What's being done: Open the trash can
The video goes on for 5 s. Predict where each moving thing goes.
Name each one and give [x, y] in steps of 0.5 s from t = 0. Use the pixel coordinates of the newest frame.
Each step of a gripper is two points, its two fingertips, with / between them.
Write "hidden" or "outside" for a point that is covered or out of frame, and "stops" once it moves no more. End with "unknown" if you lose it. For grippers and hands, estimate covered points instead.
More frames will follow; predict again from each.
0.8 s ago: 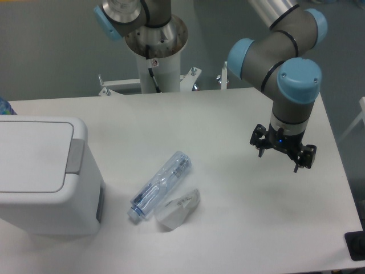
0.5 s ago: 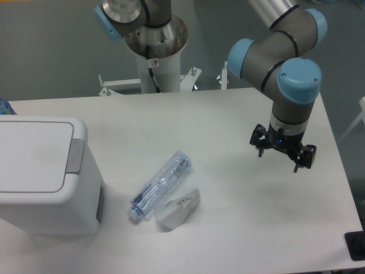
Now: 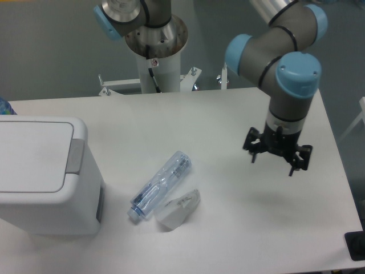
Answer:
gripper: [294, 172]/[260, 159] [246, 181]/[208, 174] [190, 177]/[147, 170] [129, 167]/[86, 156] [125, 162]/[82, 151] [121, 169]/[78, 158] [118, 171]/[76, 159] [118, 171]/[75, 159] [122, 171]/[79, 160] [122, 171]/[79, 160] [127, 173]/[82, 161]

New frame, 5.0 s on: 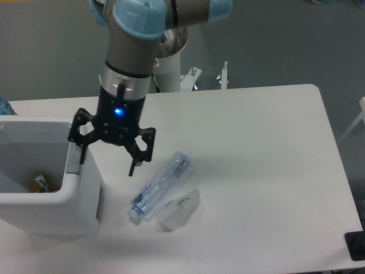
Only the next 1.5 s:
gripper: [127, 173]/[82, 161] [198, 182]/[157, 177] [237, 191]/[201, 183] [255, 191]/[221, 180]

